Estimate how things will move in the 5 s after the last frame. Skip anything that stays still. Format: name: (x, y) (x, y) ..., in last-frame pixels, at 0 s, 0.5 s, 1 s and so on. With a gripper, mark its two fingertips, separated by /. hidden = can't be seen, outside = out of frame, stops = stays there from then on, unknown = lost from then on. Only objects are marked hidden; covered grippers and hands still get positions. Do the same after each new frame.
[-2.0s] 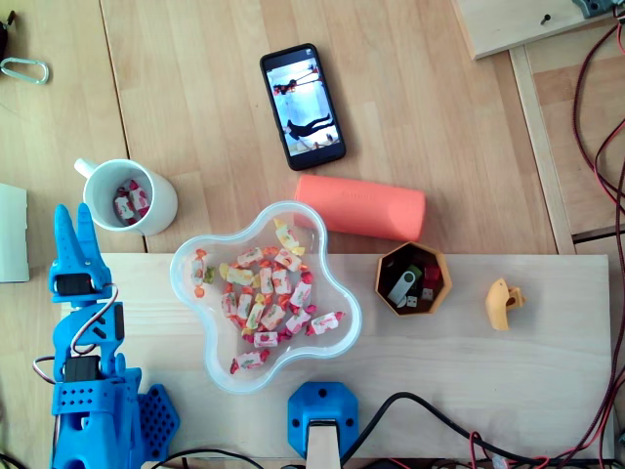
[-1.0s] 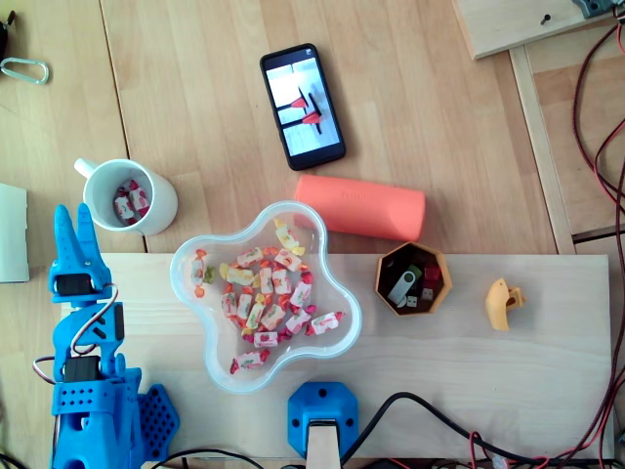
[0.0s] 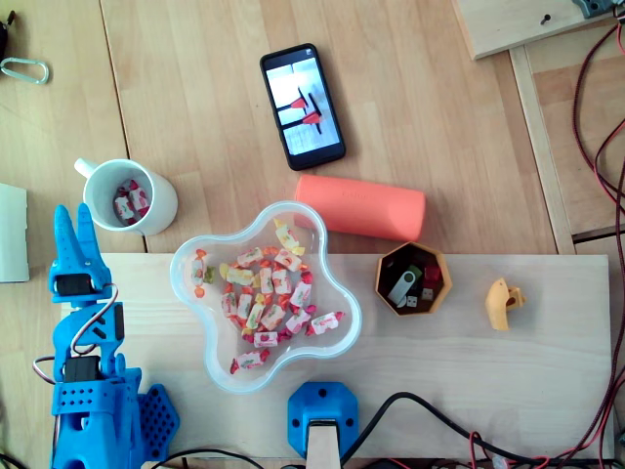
gripper: (84, 206)/(67, 196) (70, 199)/(53, 197) (50, 194)/(28, 184) (106, 267)/(97, 237) (207, 343)/(245, 339) (226, 329)/(272, 347) (260, 300)/(315, 300) (272, 287)/(324, 311) (277, 284)/(302, 334) (250, 307)/(265, 359) (276, 289)/(288, 326)

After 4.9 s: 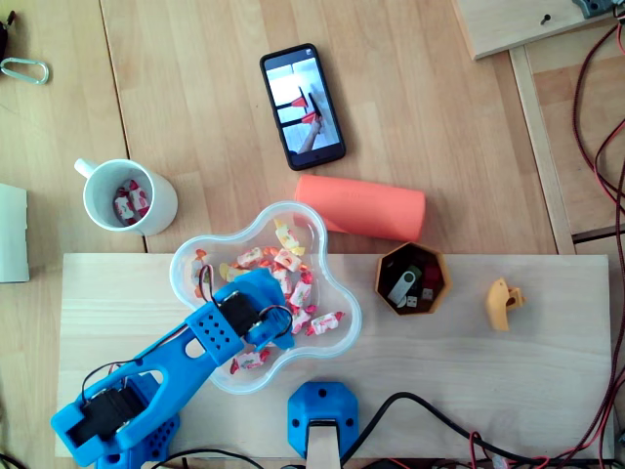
pink and white wrapped candy: (266, 339) (266, 339) hidden hidden hidden hidden hidden hidden hidden hidden (290, 282)
gripper: (276, 289)/(290, 333) (270, 294)/(283, 323) (265, 317)/(279, 346) (258, 325)/(272, 354) (256, 326)/(266, 348) (256, 326)/(267, 351) (250, 331)/(262, 355) (252, 330)/(263, 355) (256, 336)/(260, 346) (263, 332)/(267, 342) (297, 284)/(303, 294)

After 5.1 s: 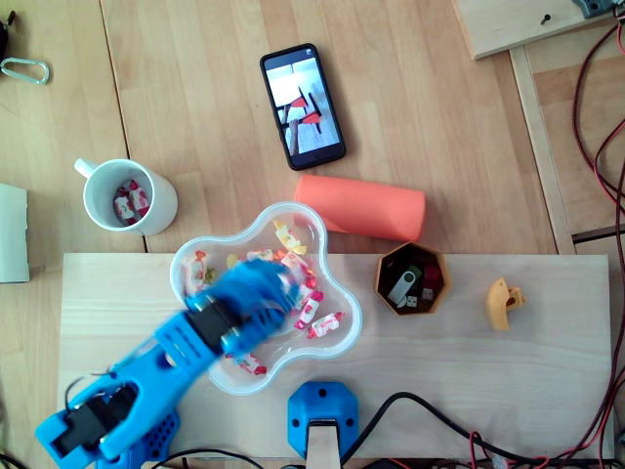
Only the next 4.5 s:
pink and white wrapped candy: (290, 282) (178, 189) (124, 179) (109, 178) (117, 182) (146, 200) stops
gripper: (285, 266)/(291, 276) (170, 192)/(181, 196) (113, 183)/(124, 187) (99, 185)/(110, 188) (101, 184)/(116, 190) (101, 185)/(132, 197) (6, 217)/(46, 217) (58, 213)/(86, 200) (72, 203)/(57, 203) (66, 210)/(52, 219)

